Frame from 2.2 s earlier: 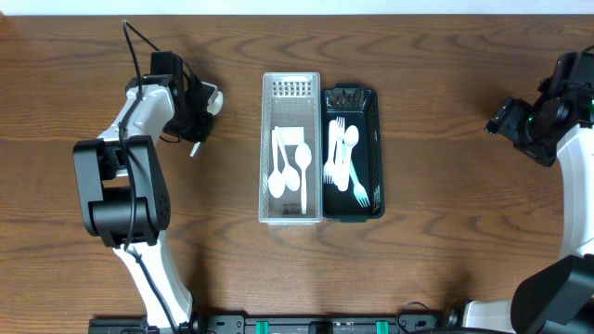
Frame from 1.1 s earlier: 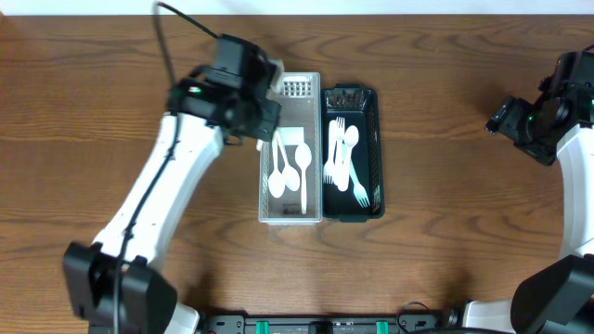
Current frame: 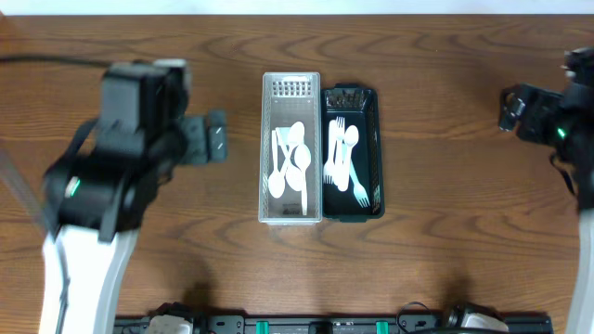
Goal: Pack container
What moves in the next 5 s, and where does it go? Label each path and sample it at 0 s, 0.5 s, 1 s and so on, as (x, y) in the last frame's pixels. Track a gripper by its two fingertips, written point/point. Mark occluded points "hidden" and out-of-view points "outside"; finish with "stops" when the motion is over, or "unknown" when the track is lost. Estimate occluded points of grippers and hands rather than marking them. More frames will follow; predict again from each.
robot's left gripper: (158, 121)/(217, 128) (105, 183)/(176, 187) (104, 185)/(175, 189) (100, 150)/(174, 157) (92, 185)/(162, 181) (129, 199)/(186, 196) (146, 204)/(197, 202) stops
robot's right gripper: (504, 93)/(557, 105) (525, 133)/outside (504, 166)/(573, 174) (485, 200)/(547, 211) (485, 201)/(547, 211) (485, 201)/(547, 211) (485, 201)/(547, 211) (485, 201)/(547, 211) (485, 201)/(547, 211) (485, 201)/(547, 211) (486, 171)/(546, 179)

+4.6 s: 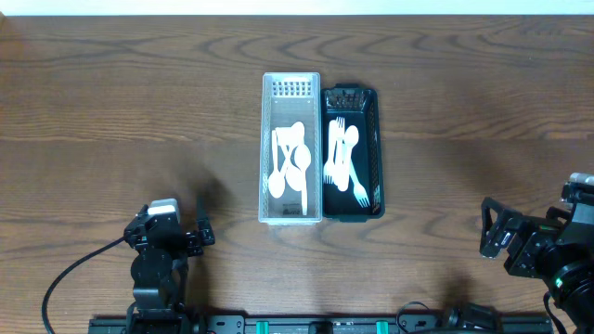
robot's right gripper: (485, 201)/(547, 211) (474, 169)/(531, 174) (418, 193)/(461, 184) (406, 202)/(449, 191) (414, 198)/(460, 190) (418, 195)/(466, 187) stops

